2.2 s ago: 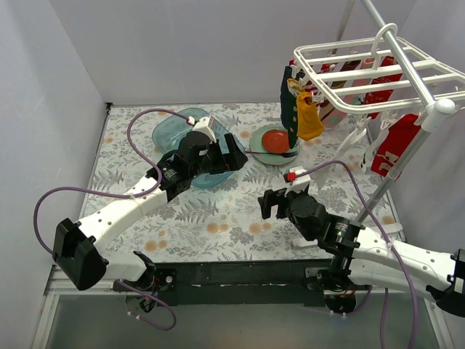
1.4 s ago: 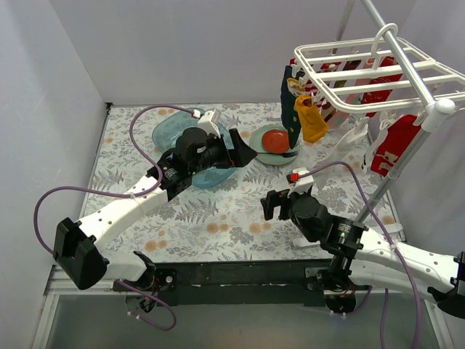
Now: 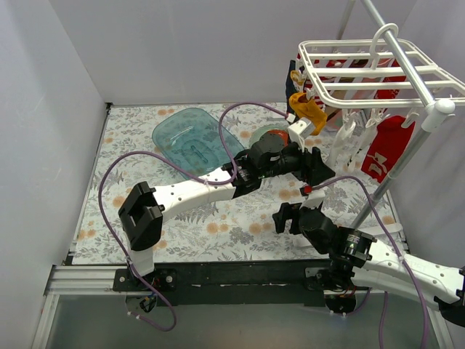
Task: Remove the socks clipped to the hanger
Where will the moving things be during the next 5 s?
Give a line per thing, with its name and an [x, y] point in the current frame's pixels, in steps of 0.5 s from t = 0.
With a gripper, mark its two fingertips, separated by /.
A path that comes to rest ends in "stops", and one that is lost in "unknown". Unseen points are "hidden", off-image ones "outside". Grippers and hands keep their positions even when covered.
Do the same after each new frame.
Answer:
plain white sock: [334, 150] [331, 145] [317, 135] [314, 138] [311, 142] [307, 146] [301, 152] [299, 153] [297, 154] [294, 162] [289, 181]
white sock with black stripes: [363, 145] [362, 144] [358, 145] [352, 142] [346, 139] [341, 138] [341, 141] [342, 141] [341, 141] [338, 140] [339, 135]
robot's left gripper: [321, 162]/[335, 173] [324, 154]/[325, 154] [308, 139]/[310, 140] [293, 137]/[295, 137] [300, 149]/[301, 150] [303, 150]/[306, 151] [304, 125]/[313, 129] [312, 103]/[322, 110] [320, 108]/[333, 118] [323, 106]/[328, 108] [319, 105]/[335, 116]
robot's right gripper: [273, 215]/[296, 211] [274, 214]/[296, 210] [281, 192]/[304, 188] [285, 173]/[311, 169] [281, 166]/[306, 161] [296, 166]/[296, 166] [289, 176]/[289, 176] [287, 179]/[287, 179] stops

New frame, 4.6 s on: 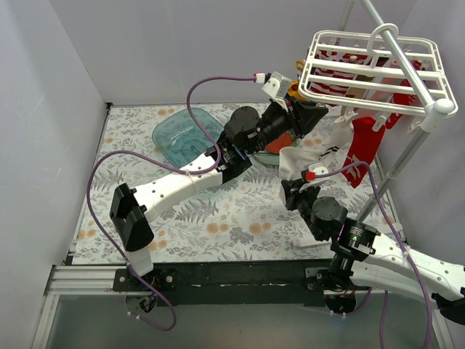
plain white sock: [294, 164] [288, 185] [271, 195] hidden hidden hidden [209, 162] stops
white sock with black stripes: [337, 140] [340, 134] [337, 134] [339, 135] [342, 135] [343, 135] [343, 135] [345, 135] [346, 134] stops
robot's left gripper: [323, 106]/[328, 108] [314, 111]/[333, 124] [267, 118]/[291, 127] [198, 145]/[222, 137] [173, 166]/[194, 151] [175, 167]/[197, 152] [183, 155]/[205, 142] [193, 149]/[214, 138] [218, 147]/[238, 143] [287, 139]/[306, 150] [323, 147]/[338, 160]
robot's right gripper: [283, 180]/[283, 180] [285, 181]/[285, 181] [273, 184]/[273, 184] [234, 161]/[234, 161] [213, 137]/[213, 137] [200, 149]/[213, 140] [210, 163]/[226, 154] [242, 176]/[260, 168] [267, 186]/[284, 179] [271, 204]/[287, 199] [273, 207]/[289, 202]

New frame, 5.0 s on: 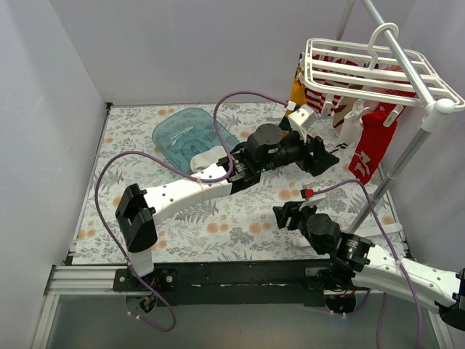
white sock with black stripes: [348, 131] [327, 119] [305, 108] [294, 105] [289, 113] [293, 117] [296, 119] [300, 122] [302, 127] [299, 130] [295, 132]
white clip hanger: [378, 74] [371, 74] [363, 74] stops
robot's left gripper: [325, 147]/[339, 159] [327, 139]/[328, 139] [292, 121]/[293, 122] [277, 119]/[279, 119] [274, 128]/[274, 128] [278, 135]/[279, 136] [280, 135]/[280, 136] [281, 134]/[282, 135] [288, 110]/[293, 116] [303, 105]/[312, 114] [312, 90]/[324, 103]
robot's right gripper: [273, 207]/[289, 203] [275, 207]/[290, 202] [270, 198]/[287, 192] [271, 175]/[288, 170] [273, 166]/[288, 159] [277, 149]/[293, 144] [274, 143]/[289, 137] [284, 140]/[284, 140] [284, 150]/[284, 150] [282, 151]/[282, 151] [280, 151]/[280, 151]

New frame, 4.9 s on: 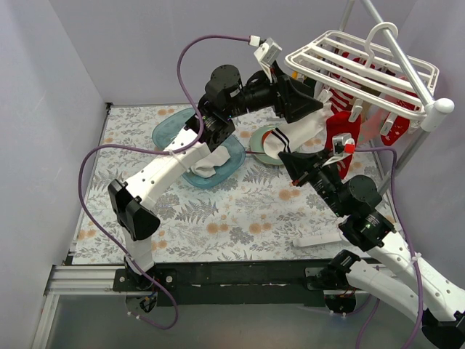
white sock with black stripes: [296, 132] [289, 133] [290, 133] [292, 132] [295, 132] [294, 132] [288, 132] [279, 135] [279, 131] [276, 130] hidden
robot's left gripper: [311, 90]/[323, 103] [314, 91]/[328, 101] [318, 90]/[329, 97] [320, 90]/[330, 95] [321, 94]/[329, 98] [319, 94]/[328, 98] [305, 84]/[319, 90] [309, 91]/[322, 96] [301, 87]/[313, 92] [290, 75]/[307, 82] [290, 89]/[306, 97]
robot's right gripper: [280, 151]/[280, 151] [277, 153]/[277, 153] [276, 153]/[276, 153] [278, 154]/[278, 154] [279, 155]/[279, 155] [279, 155]/[279, 155] [275, 153]/[275, 153] [265, 154]/[265, 154] [260, 153]/[260, 153] [259, 149]/[259, 149] [247, 150]/[247, 150]

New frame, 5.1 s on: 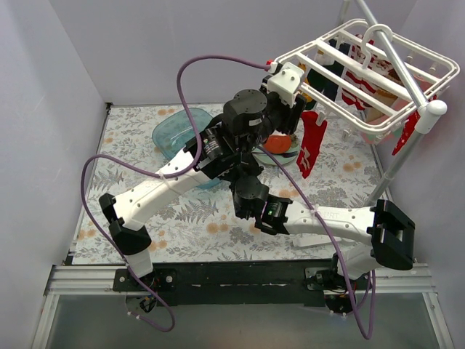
robot's left gripper: [289, 96]/[304, 105] [297, 103]/[312, 114] [297, 98]/[313, 110] [290, 91]/[307, 100] [289, 92]/[307, 103] [296, 94]/[303, 98] [304, 96]/[306, 97] [304, 101]/[308, 103] [299, 100]/[307, 106] [294, 95]/[304, 102] [288, 90]/[303, 101]
robot's right gripper: [245, 148]/[245, 148] [244, 148]/[244, 148] [244, 146]/[244, 146] [244, 149]/[244, 149] [244, 150]/[244, 150] [244, 151]/[244, 151] [244, 150]/[244, 150] [237, 147]/[237, 147] [234, 145]/[234, 145] stops

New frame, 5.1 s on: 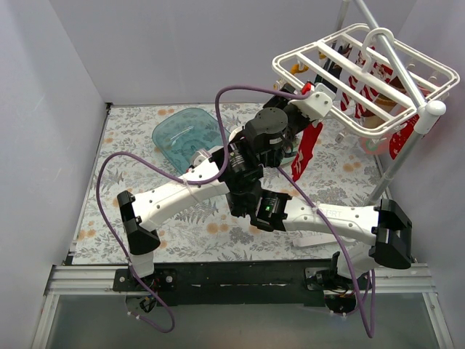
white sock with black stripes: [246, 136] [246, 136] [246, 138] hidden hidden hidden hidden hidden hidden hidden [203, 159]
robot's left gripper: [288, 89]/[303, 101] [284, 86]/[302, 100] [284, 92]/[302, 108] [281, 87]/[299, 103] [286, 84]/[300, 97] [296, 85]/[299, 87] [288, 86]/[306, 101] [242, 100]/[270, 114] [170, 80]/[202, 73] [174, 79]/[205, 72] [181, 76]/[212, 71]
robot's right gripper: [233, 146]/[233, 146] [233, 146]/[233, 146] [233, 150]/[233, 150] [233, 152]/[233, 152] [234, 154]/[234, 154] [230, 158]/[230, 158] [228, 160]/[228, 160] [225, 166]/[225, 166] [200, 148]/[200, 148] [198, 148]/[210, 134] [207, 156]/[223, 142]

